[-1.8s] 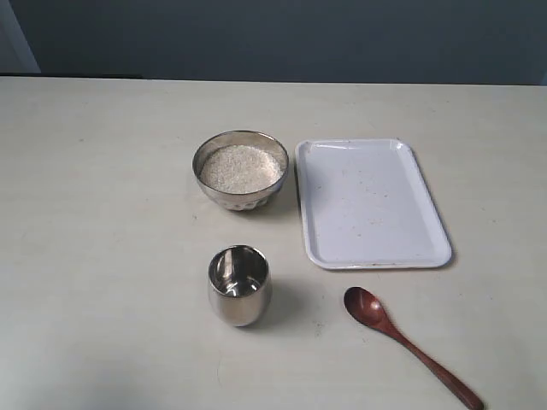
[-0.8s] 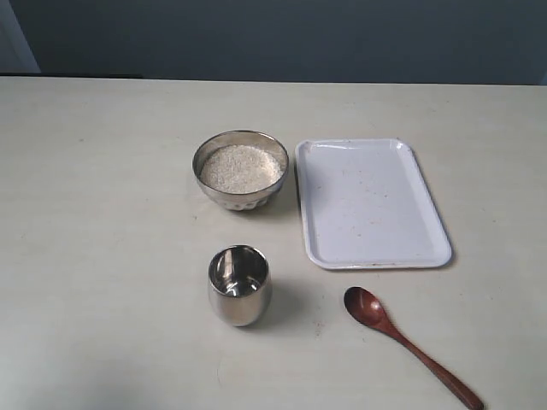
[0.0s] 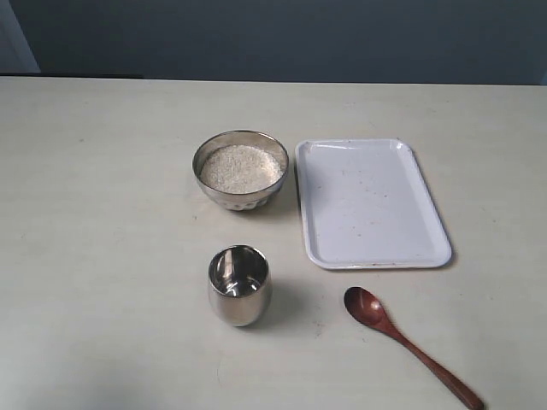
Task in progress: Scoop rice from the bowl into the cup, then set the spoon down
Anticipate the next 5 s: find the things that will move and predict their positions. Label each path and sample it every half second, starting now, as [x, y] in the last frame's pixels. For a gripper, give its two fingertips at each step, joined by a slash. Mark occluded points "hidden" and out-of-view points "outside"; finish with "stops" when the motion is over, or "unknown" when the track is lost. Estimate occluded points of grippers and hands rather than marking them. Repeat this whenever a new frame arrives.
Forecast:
dark red wooden spoon: [409, 343] [409, 343] [409, 343] [409, 343] [409, 343] [409, 343] [409, 343] [416, 340] [421, 343] [410, 275] [392, 158]
robot's right gripper: outside outside [455, 209]/[463, 207] [473, 400]/[498, 377] [453, 396]/[479, 376] [446, 402]/[472, 383] [443, 401]/[469, 383] [436, 406]/[464, 389] [441, 397]/[453, 390] [451, 349]/[462, 340] [452, 154]/[461, 142]

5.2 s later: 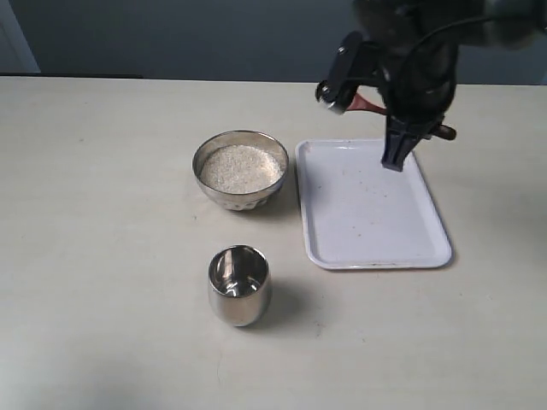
dark red wooden spoon: [385, 111] hidden hidden hidden hidden [282, 161] [282, 160] [282, 159] [279, 159] [278, 162] [264, 147]
robot's right gripper: [420, 138]/[424, 124] [348, 129]/[346, 115] [336, 112]/[330, 99] [330, 125]/[323, 114] [325, 134]/[318, 124] [327, 157]/[322, 146] [331, 158]/[328, 146] [331, 163]/[327, 152] [329, 167]/[327, 156] [324, 174]/[322, 163] [313, 168]/[313, 156]

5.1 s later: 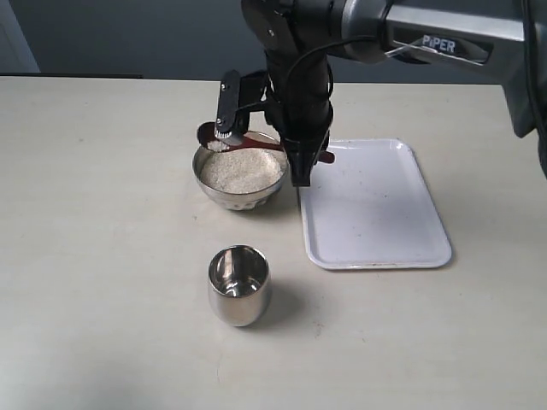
dark red wooden spoon: [262, 144] [292, 191] [294, 241] [292, 244] [288, 248] [292, 248] [294, 250] [295, 253] [292, 247] hidden hidden
robot's right gripper: [309, 165]/[310, 153] [342, 215]/[342, 202] [350, 267]/[350, 252] [348, 273]/[348, 257] [342, 280]/[343, 264] [340, 274]/[341, 258] [346, 267]/[345, 250] [354, 271]/[353, 254] [349, 264]/[349, 246] [356, 260]/[356, 243] [349, 256]/[348, 238]

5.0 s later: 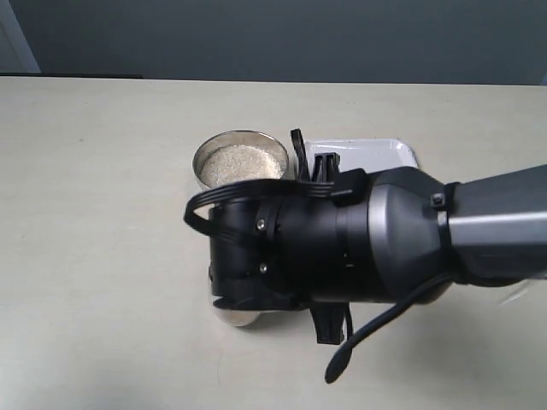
dark red wooden spoon: hidden hidden [289, 237] [335, 215] [380, 193] [415, 189] [389, 158] [367, 155] [356, 177] [360, 201] [358, 202]
robot's right gripper: [349, 256]/[348, 238] [340, 245]/[338, 228] [350, 238]/[348, 221] [356, 258]/[357, 240] [408, 235]/[420, 225] [444, 245]/[459, 242] [396, 207]/[408, 205] [375, 198]/[387, 196] [358, 207]/[369, 205] [371, 237]/[383, 234] [369, 236]/[404, 223]

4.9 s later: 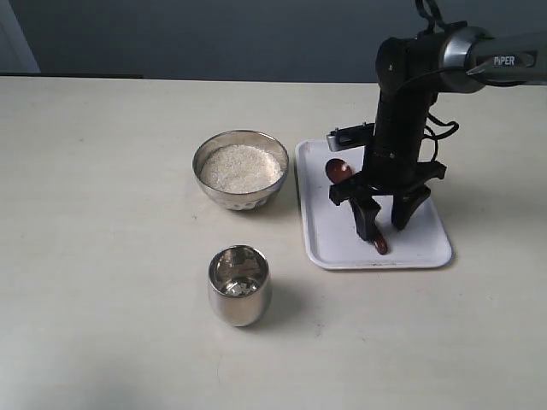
robot's right gripper: [363, 240]/[397, 230] [365, 163]/[388, 156] [435, 135]/[436, 135] [460, 144]/[460, 144] outside outside outside outside stops

